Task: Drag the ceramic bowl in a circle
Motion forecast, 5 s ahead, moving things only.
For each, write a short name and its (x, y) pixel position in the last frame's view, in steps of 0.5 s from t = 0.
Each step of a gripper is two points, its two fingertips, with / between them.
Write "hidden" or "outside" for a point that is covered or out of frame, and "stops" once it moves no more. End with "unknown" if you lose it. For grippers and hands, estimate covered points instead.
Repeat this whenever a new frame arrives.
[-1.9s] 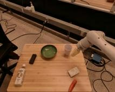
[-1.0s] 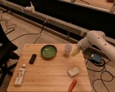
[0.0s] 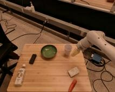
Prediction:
robot's right gripper: (72, 56)/(76, 46) (72, 56)/(76, 46) (69, 53)/(72, 43) (59, 51)/(62, 41) (52, 52)/(56, 43) (52, 52)/(57, 43) (50, 52)/(55, 45) (51, 53)/(56, 47) (52, 52)/(57, 46) (52, 52)/(58, 46) (52, 54)/(57, 48)

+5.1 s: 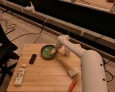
green ceramic bowl: (49, 52) (47, 54) (49, 58) (47, 58) (46, 58) (44, 58) (46, 58) (48, 57) (46, 60) (51, 62) (51, 61)
robot's right gripper: (52, 54)/(57, 49) (53, 53)/(54, 51) (54, 53)/(54, 52) (57, 52)/(58, 51) (52, 48)/(53, 47) (46, 51)/(46, 50) (50, 56)/(51, 55) (53, 51)/(53, 51) (46, 53)/(46, 53) (53, 57)/(54, 57) (54, 53)/(54, 52)

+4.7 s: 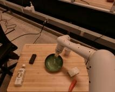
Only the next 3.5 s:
green ceramic bowl: (54, 63) (49, 59) (49, 61) (52, 65) (51, 60) (43, 61) (45, 62) (50, 61)
robot's right gripper: (56, 56)/(56, 55) (51, 51)/(51, 51) (46, 55)/(46, 54) (55, 58)/(55, 57) (53, 54)/(53, 53) (44, 54)/(45, 54) (49, 58)/(49, 58) (52, 55)/(52, 54)

